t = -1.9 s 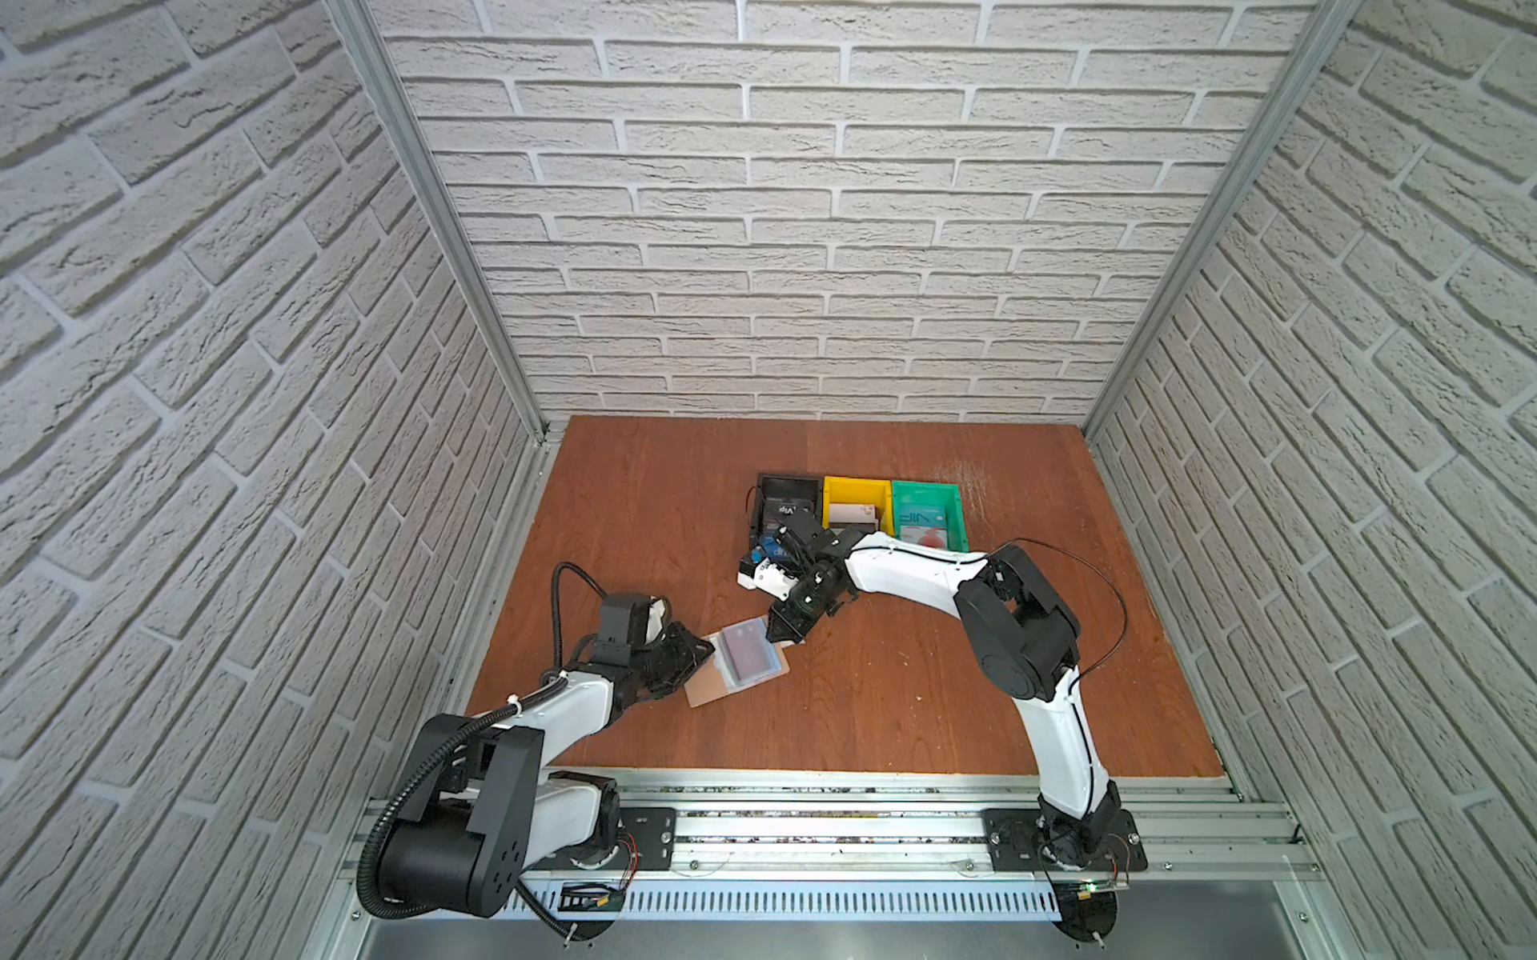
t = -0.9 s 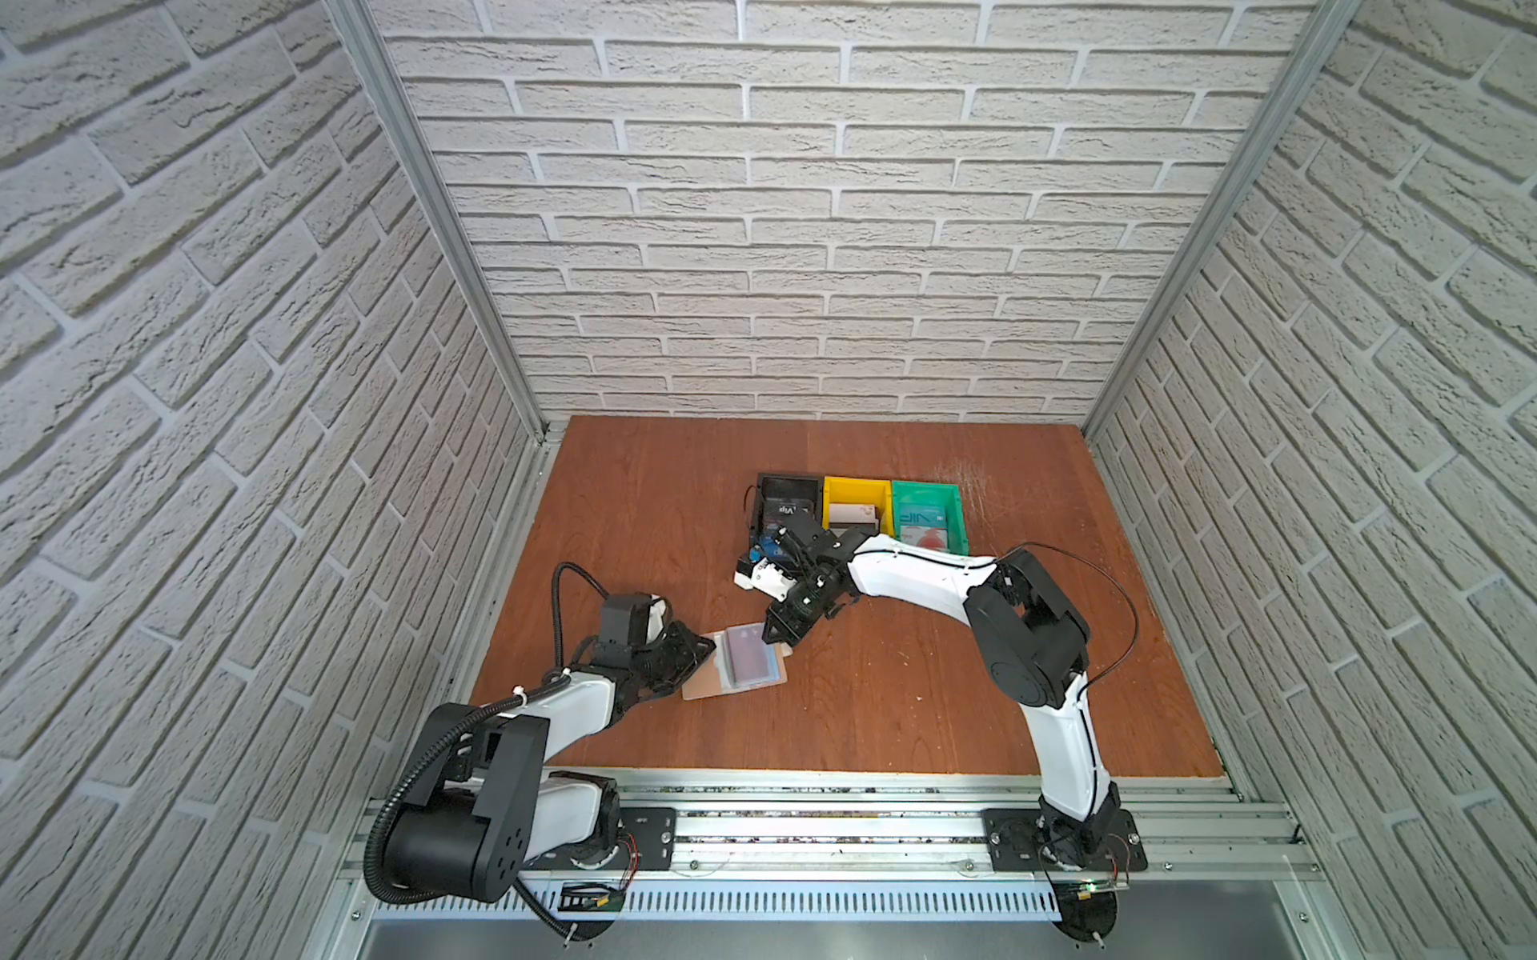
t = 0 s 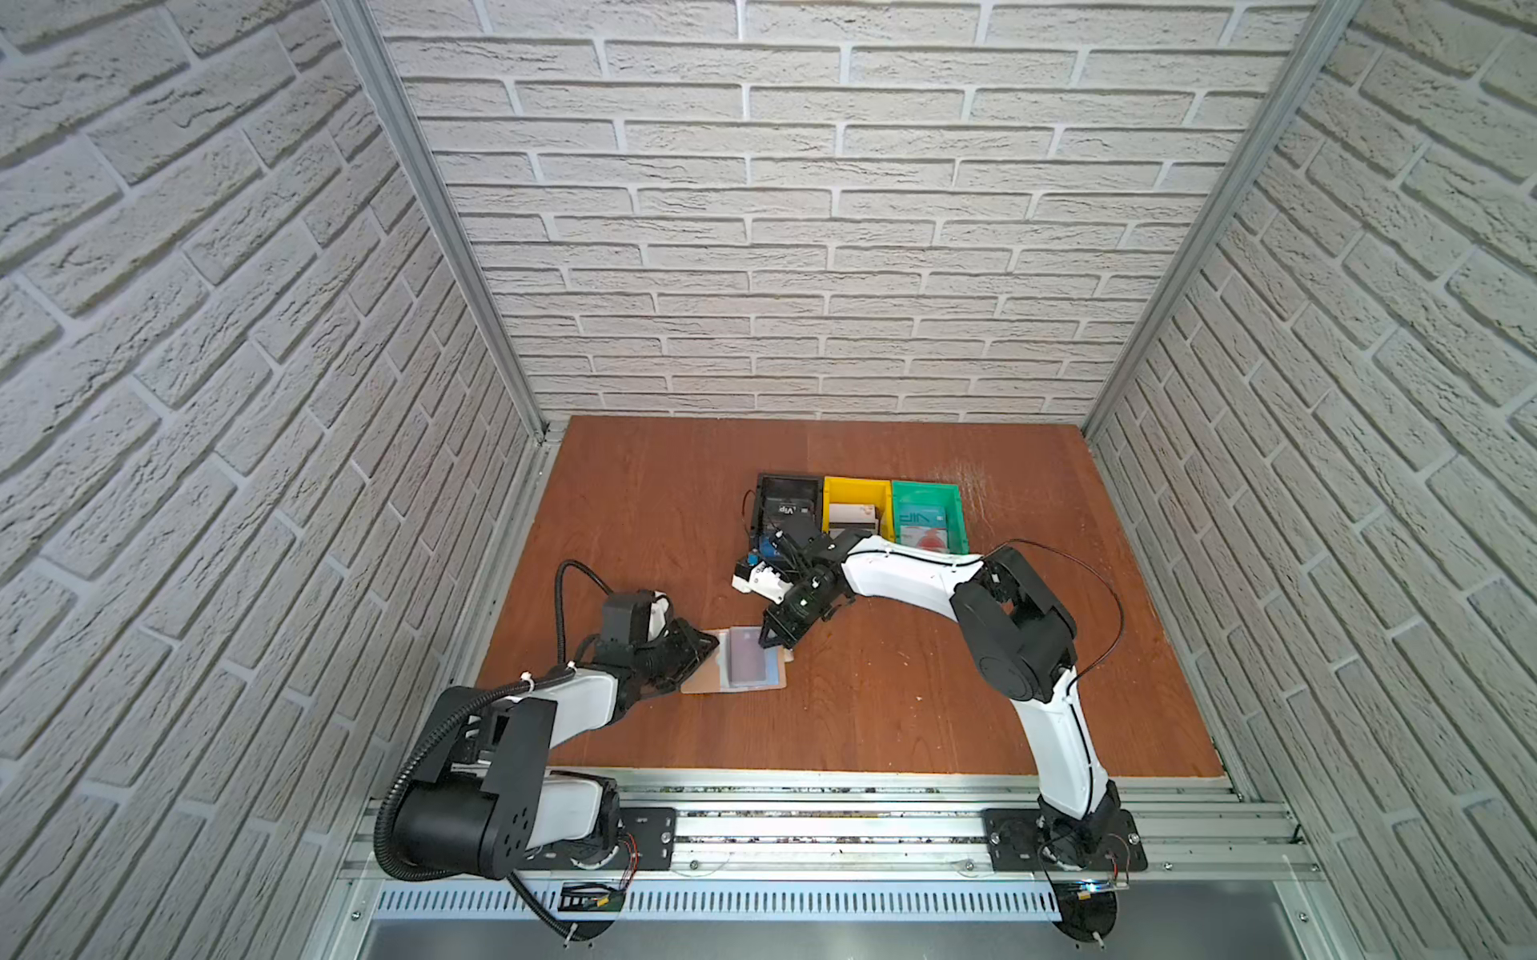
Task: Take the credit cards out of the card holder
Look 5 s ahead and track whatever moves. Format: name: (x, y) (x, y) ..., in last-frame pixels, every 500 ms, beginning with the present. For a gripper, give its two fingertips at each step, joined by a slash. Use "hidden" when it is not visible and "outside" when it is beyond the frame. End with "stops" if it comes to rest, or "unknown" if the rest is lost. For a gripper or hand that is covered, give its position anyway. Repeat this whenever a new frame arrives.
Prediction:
robot's left gripper: (713, 647)/(717, 643) (712, 648)/(717, 643) (712, 648)/(717, 643) (689, 620)/(700, 609) (711, 654)/(717, 645) (725, 652)/(727, 648) (727, 650)/(728, 649) (727, 651)/(728, 649) (728, 650)/(728, 650) (722, 651)/(722, 651) (699, 660)/(700, 660)

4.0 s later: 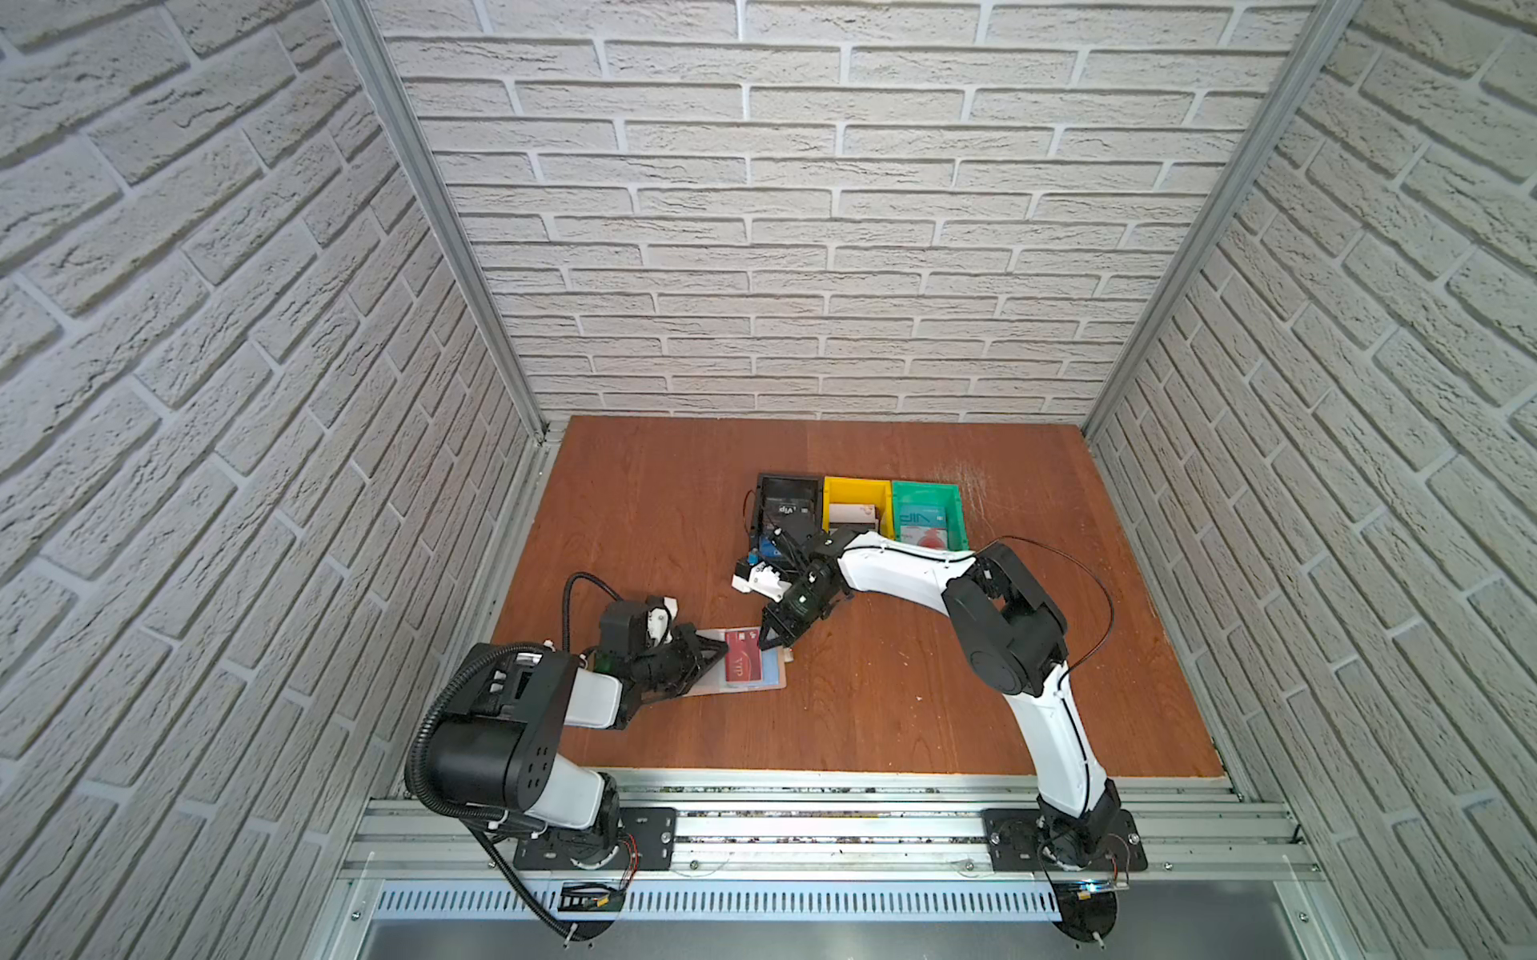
red credit card: (742, 655) (740, 656) (738, 657) (737, 658) (737, 658) (737, 658) (731, 658) (711, 660) (704, 638) (701, 619) (706, 605)
robot's left gripper: (728, 650)/(728, 650) (722, 651)/(722, 651) (699, 660)/(700, 660) (703, 664)/(710, 655) (720, 659)/(724, 653) (724, 656)/(725, 655) (721, 655)/(721, 655) (698, 658)/(698, 658) (686, 651)/(686, 651) (689, 615)/(689, 615) (696, 603)/(696, 603)
robot's right gripper: (760, 648)/(761, 648) (760, 649)/(761, 648) (760, 649)/(761, 648) (760, 650)/(761, 649) (760, 650)/(761, 649) (759, 650)/(760, 649) (759, 650)/(761, 649) (759, 650)/(761, 649) (755, 647)/(761, 642) (739, 615)/(746, 614) (728, 613)/(734, 614)

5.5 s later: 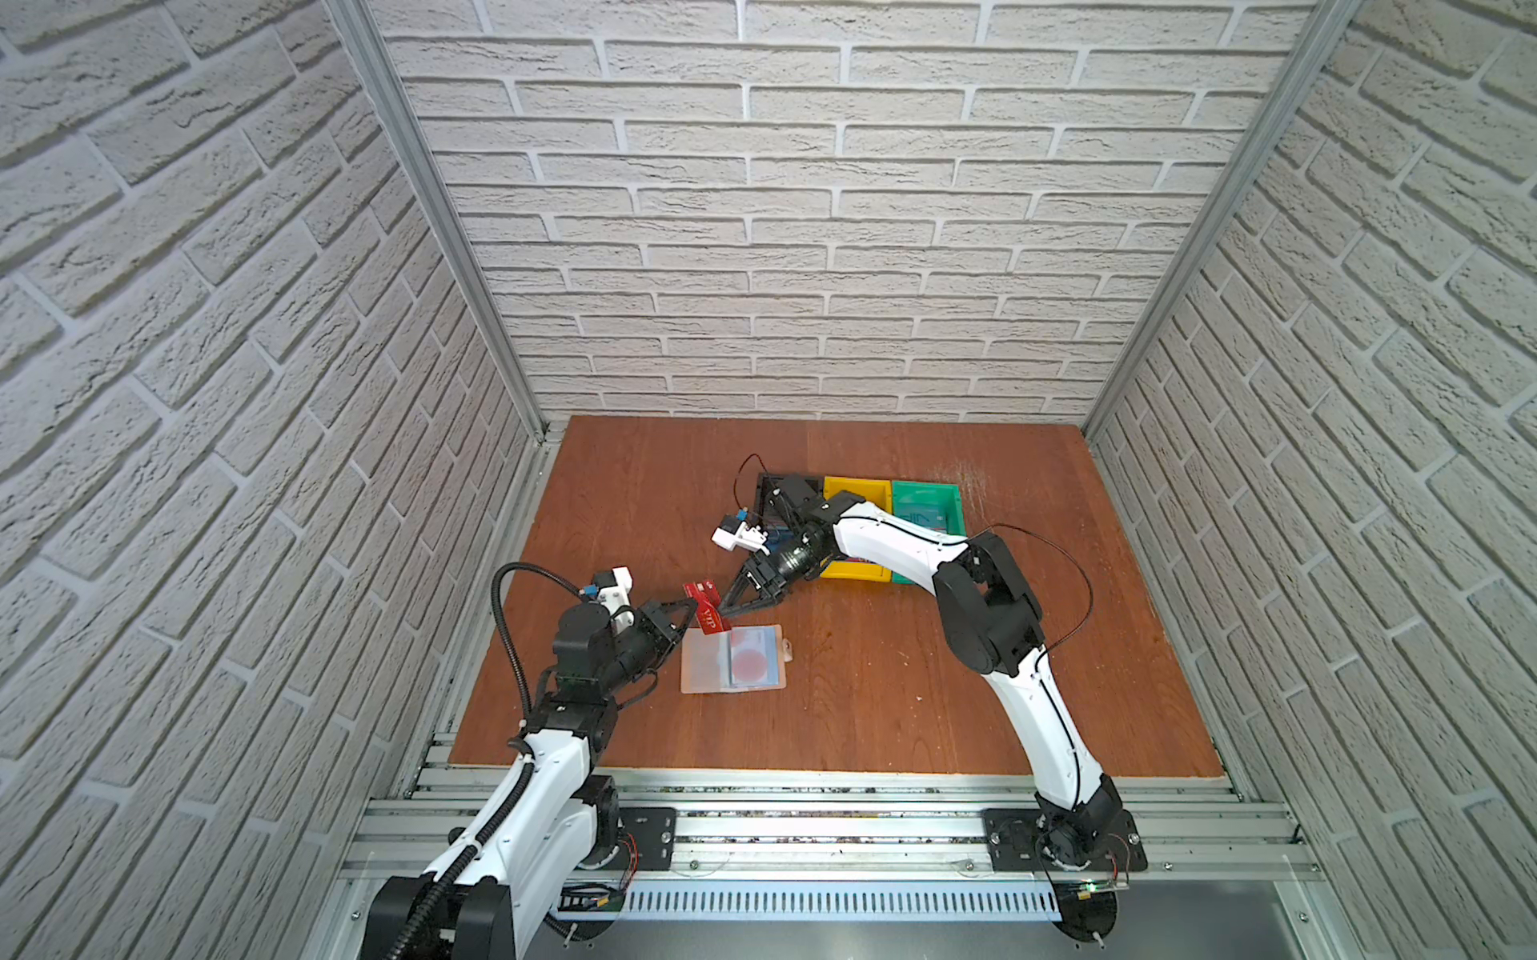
red credit card: (706, 605) (708, 602) (709, 600) (712, 597) (756, 583) (818, 567) (860, 547) stops
robot's right gripper: (721, 612)/(726, 615) (730, 605)/(736, 608) (722, 601)/(727, 604) (721, 599)/(722, 600) (739, 594)/(740, 595) (828, 569)/(829, 568) (874, 542)/(874, 541) (875, 544)/(875, 543) (864, 545)/(864, 544) (862, 552)/(862, 551) (854, 551)/(856, 539)

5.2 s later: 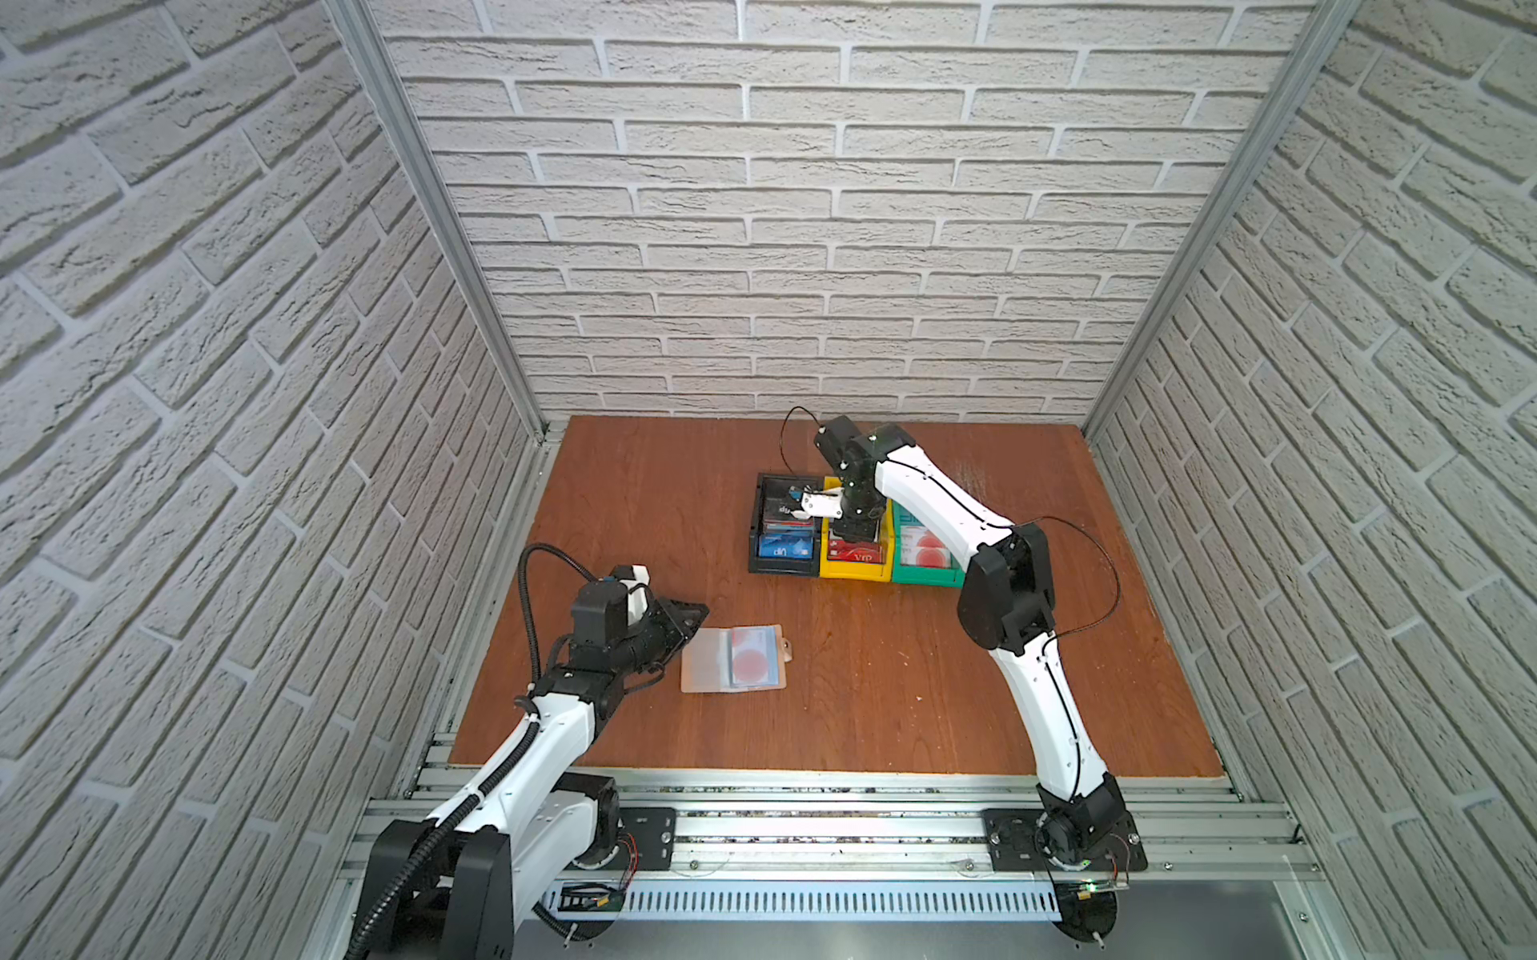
robot's left gripper: (702, 616)/(707, 610) (692, 650)/(697, 645) (695, 659)/(700, 654) (693, 661)/(698, 656) (694, 658)/(699, 654) (695, 656)/(699, 652) (695, 656)/(700, 652) (695, 656)/(700, 652) (706, 635)/(716, 625) (722, 650)/(725, 646) (725, 646)/(728, 642)
robot's right gripper: (850, 541)/(853, 528) (800, 555)/(803, 545) (758, 654)/(759, 653) (764, 650)/(765, 649) (772, 645)/(772, 644) (766, 649)/(766, 649) stops

